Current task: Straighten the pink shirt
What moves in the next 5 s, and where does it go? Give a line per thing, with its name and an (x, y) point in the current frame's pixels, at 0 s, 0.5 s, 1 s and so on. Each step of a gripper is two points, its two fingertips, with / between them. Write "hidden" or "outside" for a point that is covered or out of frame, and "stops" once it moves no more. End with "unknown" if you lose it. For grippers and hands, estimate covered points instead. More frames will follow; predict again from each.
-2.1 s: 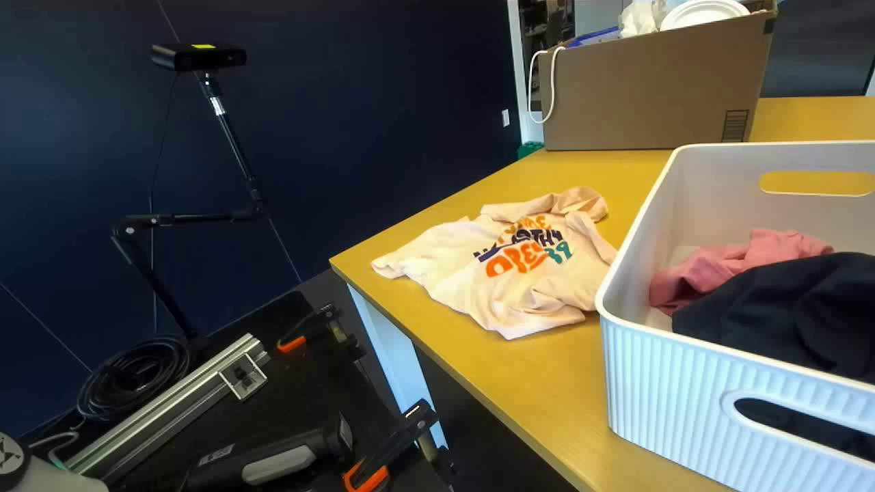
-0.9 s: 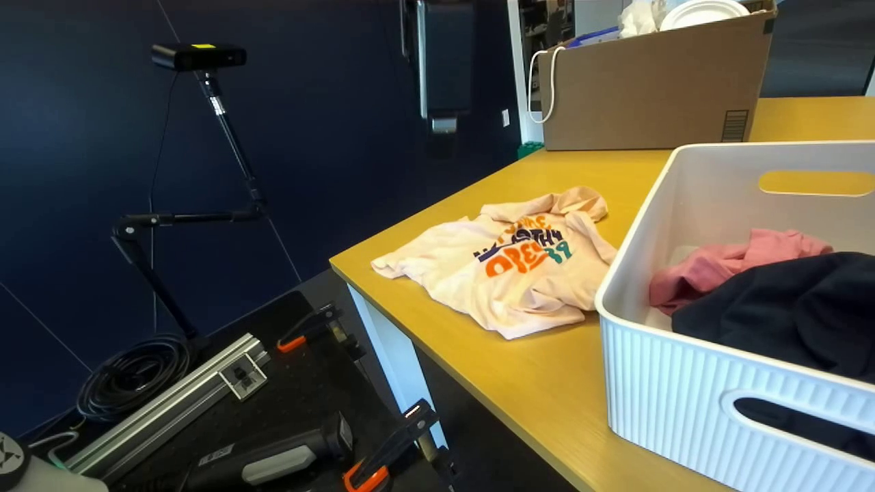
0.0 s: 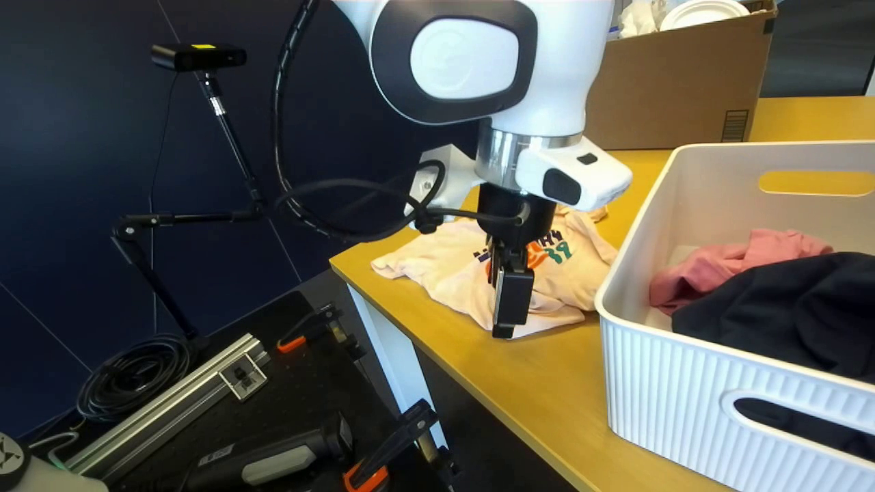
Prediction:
white ribbed laundry basket: (745, 313) (744, 312) (744, 312) (745, 312) (745, 313) (756, 311) (762, 309) stops
gripper: (500, 334)/(494, 285) (530, 355)/(520, 306) (541, 356)/(529, 310) (536, 391)/(527, 337) (528, 418)/(522, 352) (577, 356)/(553, 295) (592, 281)/(548, 240) (573, 259)/(527, 225) (596, 262)/(545, 234) (576, 245)/(524, 221) (592, 249)/(540, 225)

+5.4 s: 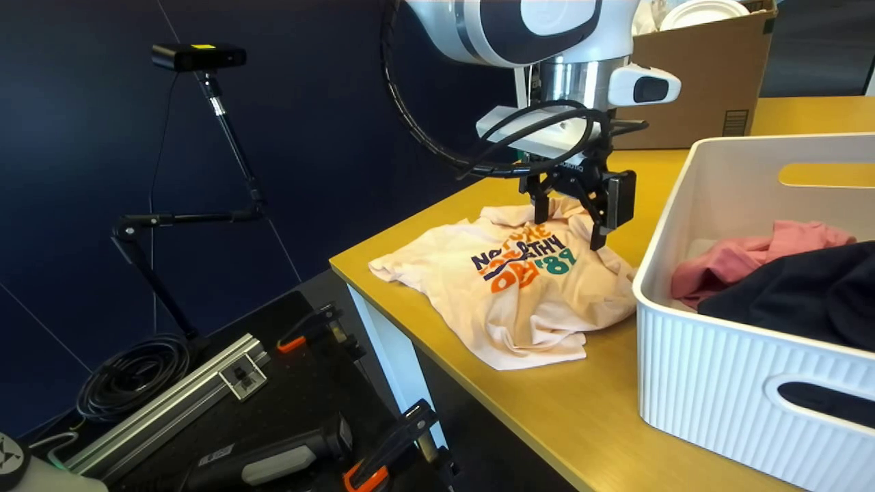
gripper: (595, 249)/(543, 225) (580, 206)/(530, 193) (555, 215)/(518, 199) (526, 199)/(504, 177) (535, 210)/(518, 185) (541, 218)/(525, 193) (548, 225)/(533, 202) (540, 220)/(533, 210) (558, 201)/(558, 200) (565, 201)/(565, 200) (558, 183)/(557, 183)

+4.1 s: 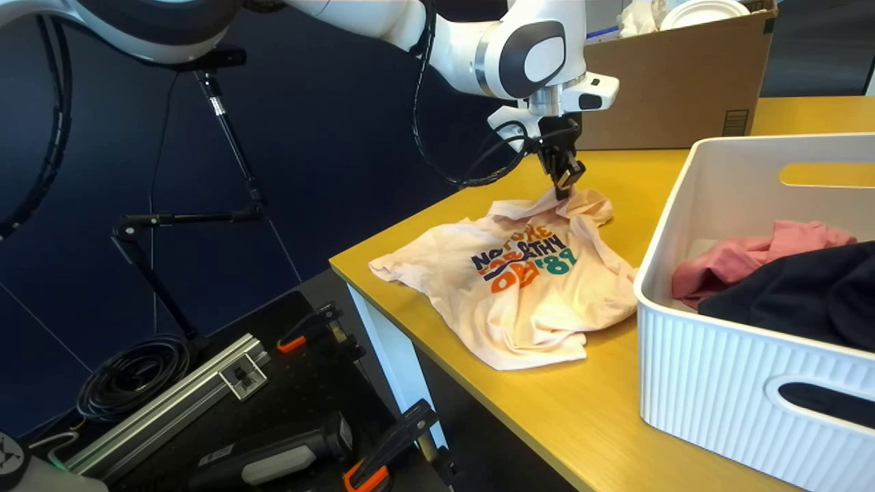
gripper: (562, 199)/(562, 198) (565, 201)/(564, 201) (555, 178)/(554, 178) (555, 179)/(543, 171) (564, 157)/(535, 142) (551, 176)/(526, 157) (560, 206)/(540, 183) (564, 219)/(545, 196) (575, 227)/(557, 202) (573, 226)/(556, 201) (572, 218)/(559, 199)

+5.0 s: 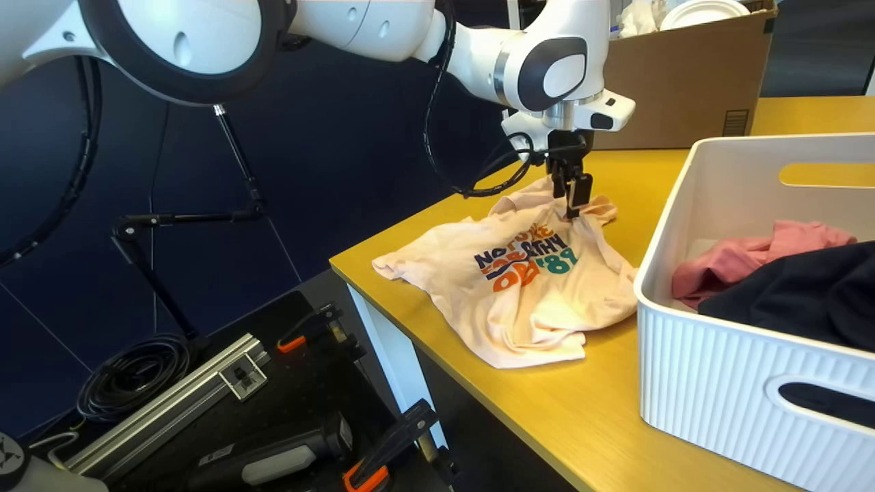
gripper: (572, 218)/(559, 199) (573, 225)/(559, 205) (568, 219)/(564, 213) (577, 210)/(576, 209) (596, 205)/(595, 205) (598, 185)/(598, 185) (593, 184)/(591, 182) (601, 170)/(585, 157) (588, 148)/(565, 130) (569, 142)/(545, 128) (567, 162)/(544, 147)

